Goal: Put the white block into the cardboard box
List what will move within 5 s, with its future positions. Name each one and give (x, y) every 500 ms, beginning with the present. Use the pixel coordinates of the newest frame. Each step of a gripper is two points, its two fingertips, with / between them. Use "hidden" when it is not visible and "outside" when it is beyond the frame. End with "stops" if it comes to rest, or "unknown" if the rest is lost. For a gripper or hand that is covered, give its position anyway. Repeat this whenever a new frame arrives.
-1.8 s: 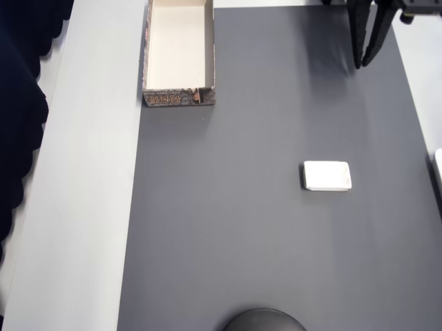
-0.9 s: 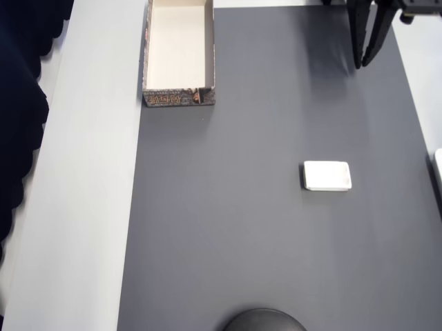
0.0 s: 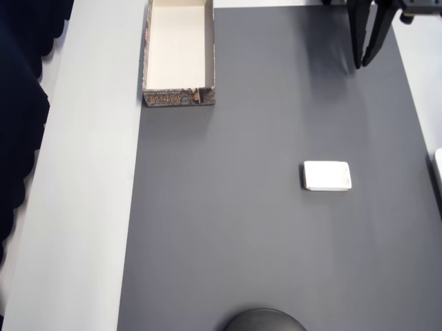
black robot gripper: (358, 68)/(365, 66) (358, 68)/(365, 66) (356, 67)/(363, 65) (354, 66)/(361, 64) (350, 67)/(358, 65) (343, 83)/(352, 81) (335, 116)/(343, 114) (327, 148)/(335, 146) (333, 155)/(340, 153) (335, 158)/(342, 156) (335, 161)/(342, 159)

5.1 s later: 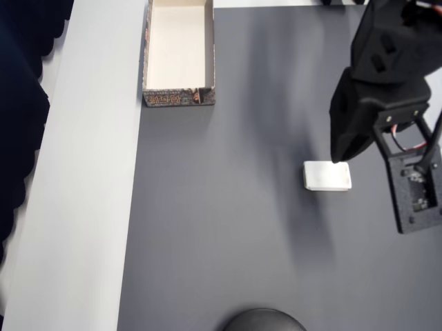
black robot gripper: (335, 162)/(342, 160) (334, 167)/(341, 165) (332, 167)/(338, 164) (330, 170)/(333, 162) (330, 174)/(332, 153) (330, 176)/(330, 142) (331, 181)/(328, 136) (331, 187)/(326, 130) (329, 193)/(324, 136) (326, 198)/(321, 144) (326, 201)/(321, 152)

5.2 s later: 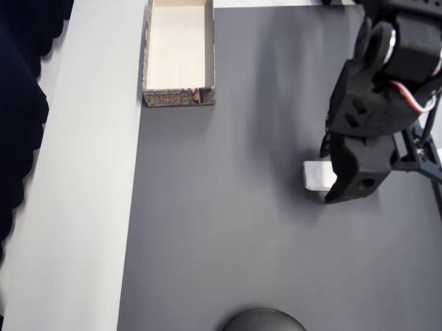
white block: (327, 176) (327, 176) (327, 177) (328, 181) (329, 186) (330, 180) (331, 147) (330, 114) (305, 82) (269, 51) (230, 26)
black robot gripper: (327, 202)/(322, 156) (327, 202)/(322, 156) (327, 200)/(322, 161) (327, 200)/(323, 167) (327, 201)/(324, 172) (327, 194)/(326, 166) (327, 160)/(331, 132) (324, 125)/(334, 101) (295, 88)/(314, 69) (257, 52)/(280, 40) (218, 25)/(241, 18)

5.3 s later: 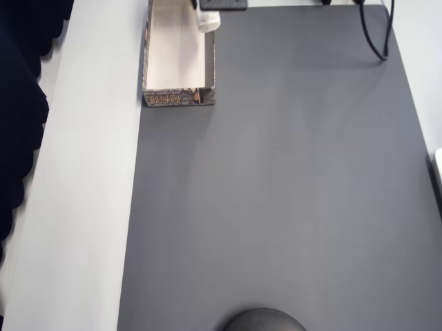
white block: (207, 12) (185, 13) (182, 21) (179, 27) (181, 35) (182, 42) (183, 48) (182, 54) stops
black robot gripper: (195, 8)/(218, 6) (173, 12)/(197, 10) (170, 21)/(193, 18) (167, 27)/(190, 25) (170, 35)/(193, 33) (171, 41)/(194, 40) (172, 46)/(196, 44) (168, 44)/(198, 42) (169, 41)/(199, 38) (185, 26)/(211, 24) (229, 19)/(244, 17)

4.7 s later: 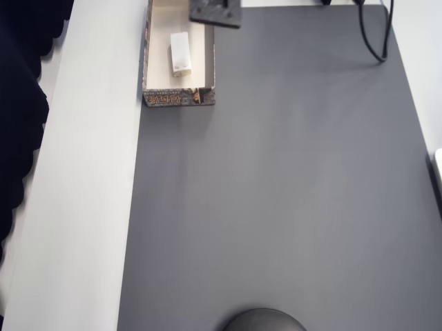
black robot gripper: (193, 18)/(218, 15) (263, 26)/(274, 23) (358, 49)/(366, 47) (387, 44)/(394, 42) (372, 42)/(379, 40) (362, 47)/(369, 45) (356, 53)/(363, 51) (353, 60)/(360, 58) (352, 64)/(358, 62) (349, 64)/(356, 62) (348, 64)/(355, 62)

